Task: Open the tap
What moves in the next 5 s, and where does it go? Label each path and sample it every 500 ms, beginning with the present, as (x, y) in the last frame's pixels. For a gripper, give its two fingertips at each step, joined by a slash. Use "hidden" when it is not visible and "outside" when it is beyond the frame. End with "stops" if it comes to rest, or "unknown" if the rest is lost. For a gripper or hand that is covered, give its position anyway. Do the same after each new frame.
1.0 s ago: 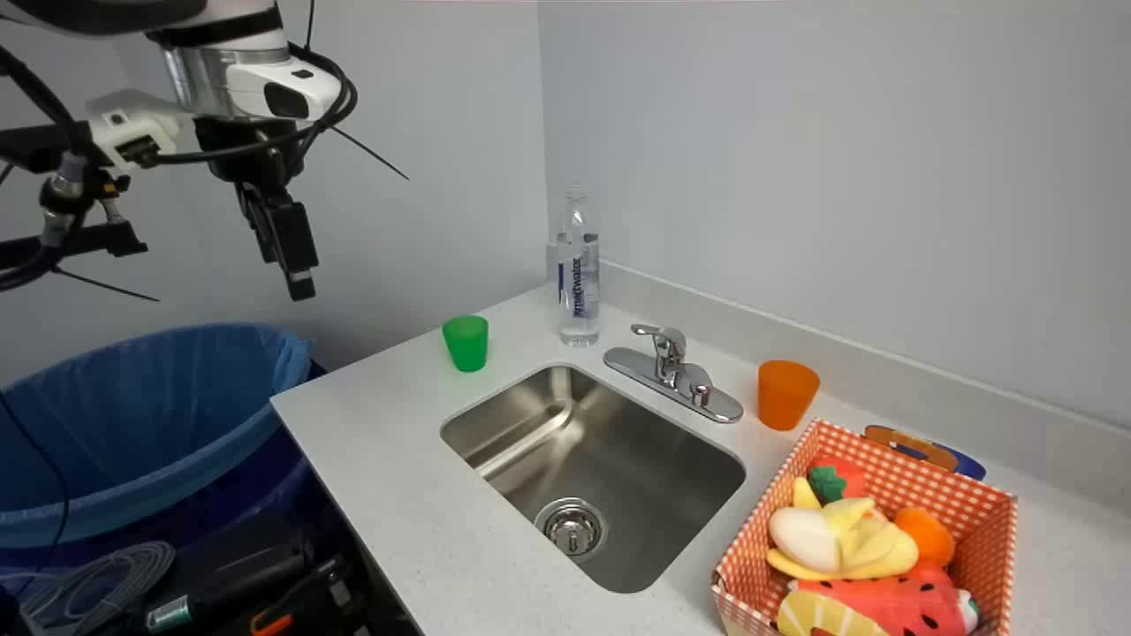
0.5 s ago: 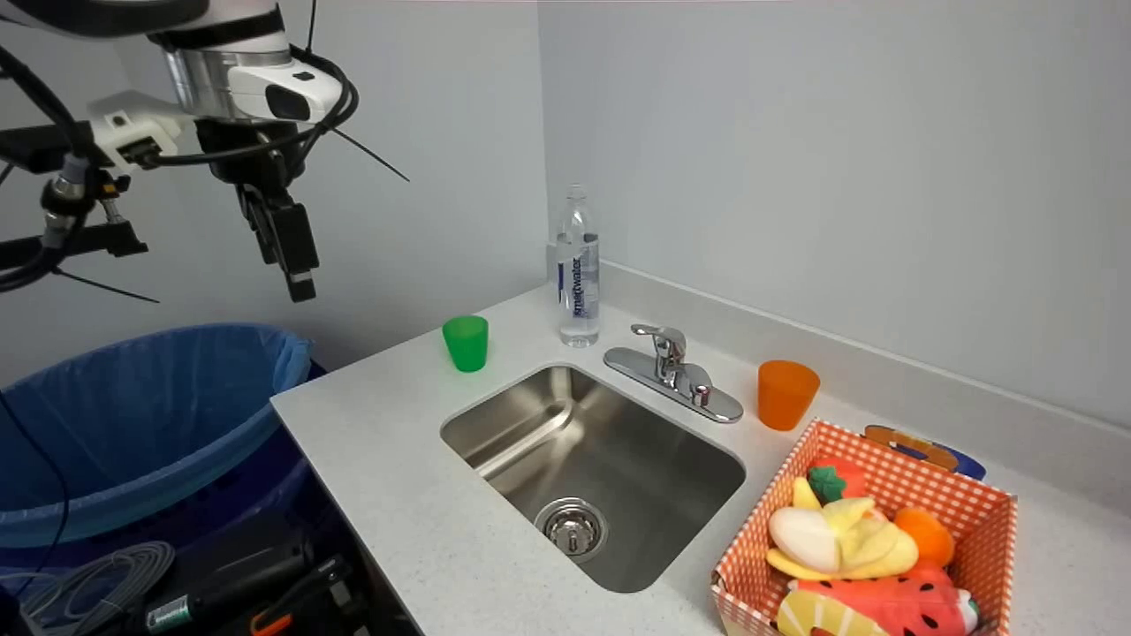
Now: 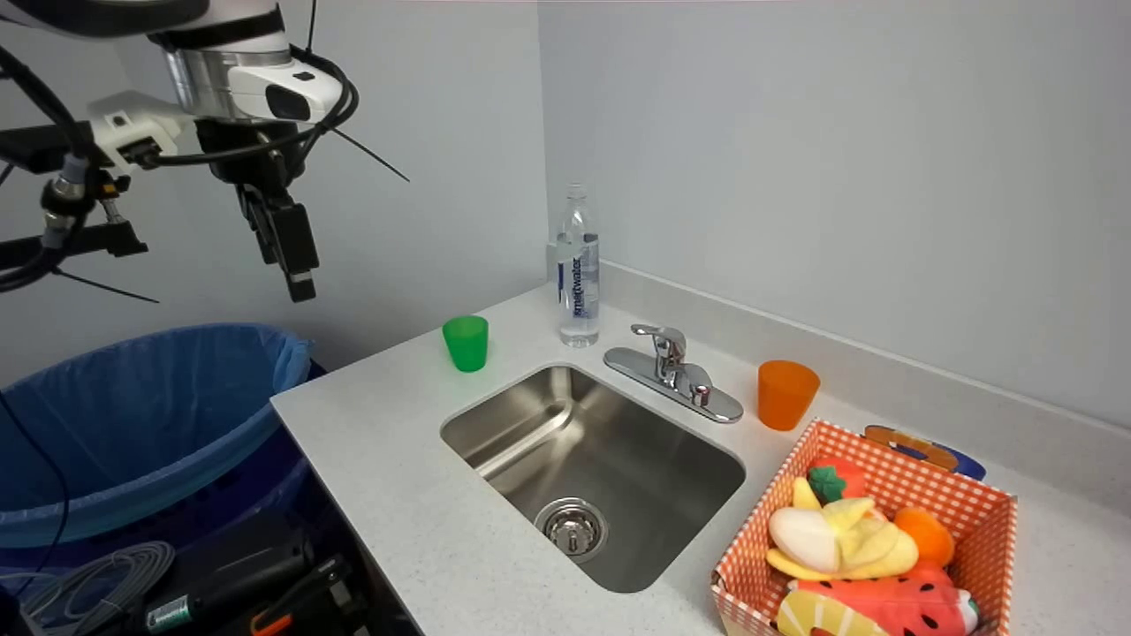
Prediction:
gripper: (304, 297)/(277, 263) (308, 301)/(282, 266) (337, 315)/(314, 279) (415, 321)/(392, 285) (502, 311)/(477, 278) (523, 307)/(500, 277) (523, 308)/(500, 277) (538, 330)/(516, 297) (594, 354)/(571, 321) (636, 347)/(606, 318) (646, 345)/(610, 319)

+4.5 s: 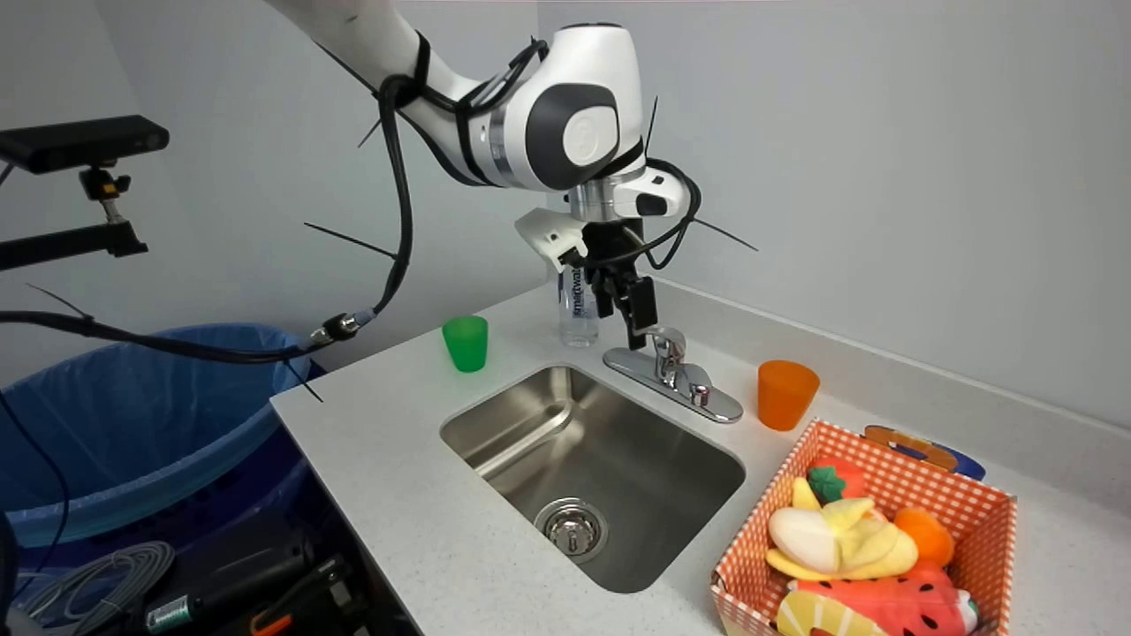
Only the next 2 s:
gripper: (637, 347)/(607, 318) (645, 344)/(610, 319) (635, 336)/(611, 320) (635, 340)/(624, 333) (651, 305)/(650, 304)

